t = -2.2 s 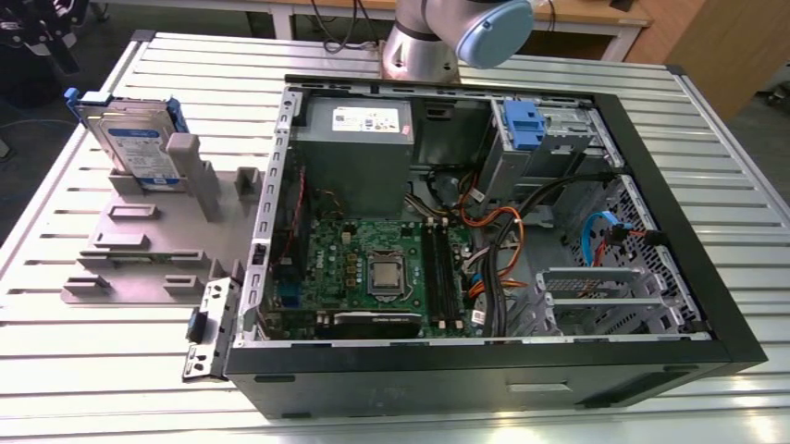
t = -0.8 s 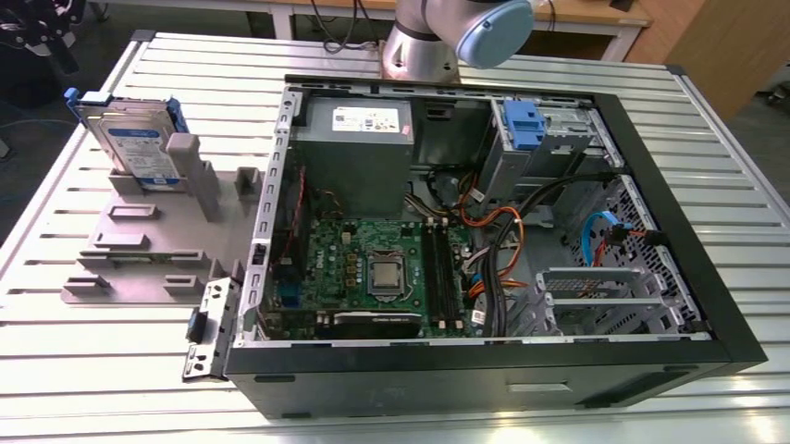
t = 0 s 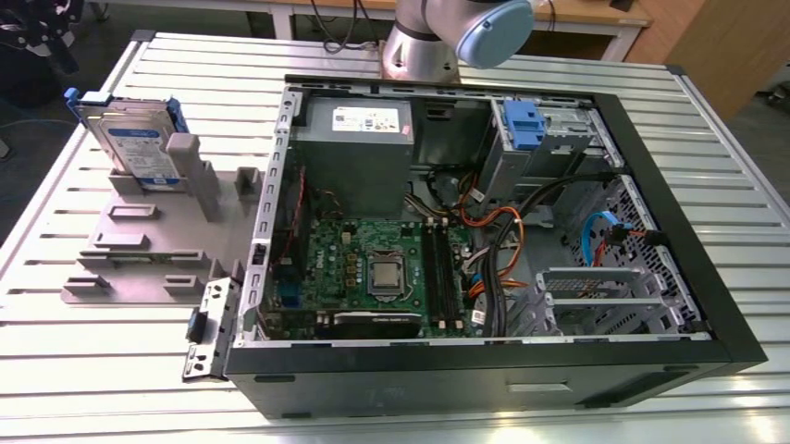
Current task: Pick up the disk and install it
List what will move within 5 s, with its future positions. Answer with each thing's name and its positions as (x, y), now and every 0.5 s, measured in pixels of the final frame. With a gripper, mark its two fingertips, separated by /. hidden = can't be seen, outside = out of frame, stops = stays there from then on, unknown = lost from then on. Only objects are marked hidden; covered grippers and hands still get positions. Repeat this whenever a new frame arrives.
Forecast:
gripper: (73, 71)/(72, 71) (73, 71)/(72, 71) (72, 71)/(72, 71) (72, 71)/(71, 71) (71, 71)/(71, 72) (71, 71)/(71, 72) (71, 72)/(71, 72) (71, 73)/(71, 74) (72, 75)/(71, 76) (80, 72)/(69, 85) (86, 71)/(67, 93)

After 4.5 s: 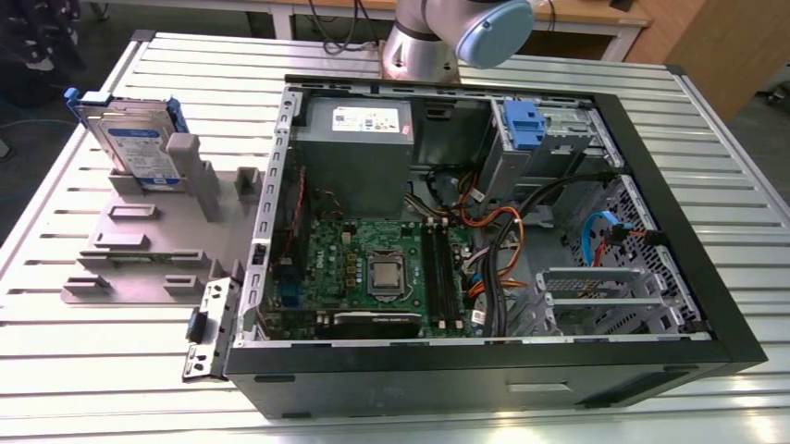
gripper: (80, 72)/(69, 85) (86, 71)/(67, 93) (91, 68)/(64, 100) (93, 72)/(67, 104) (93, 73)/(68, 104) (93, 73)/(69, 104) (94, 72)/(70, 103) (97, 74)/(72, 105) (100, 79)/(75, 109) (102, 82)/(77, 112) (103, 84)/(79, 114)

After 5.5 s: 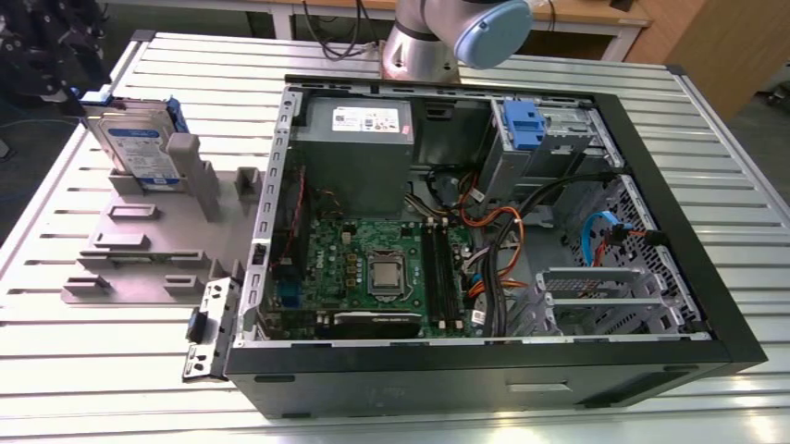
gripper: (105, 85)/(81, 115) (107, 86)/(83, 116) (109, 87)/(85, 117) (109, 89)/(86, 119) (109, 90)/(86, 119) (109, 91)/(86, 120) (110, 91)/(87, 121) (110, 92)/(88, 121) (111, 92)/(88, 122) (114, 95)/(92, 124) (116, 97)/(95, 126)

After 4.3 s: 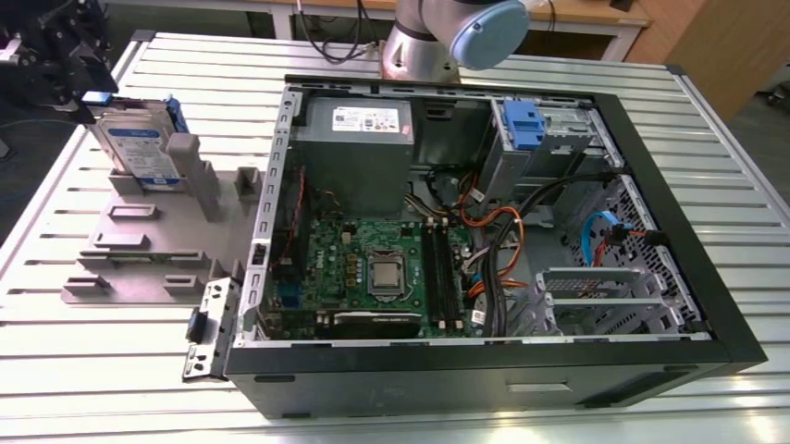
gripper: (112, 94)/(90, 123) (115, 96)/(94, 125) (116, 98)/(95, 127) (116, 98)/(96, 127) (116, 101)/(96, 130) (116, 102)/(96, 131) (117, 103)/(97, 132) (116, 107)/(99, 131) stops

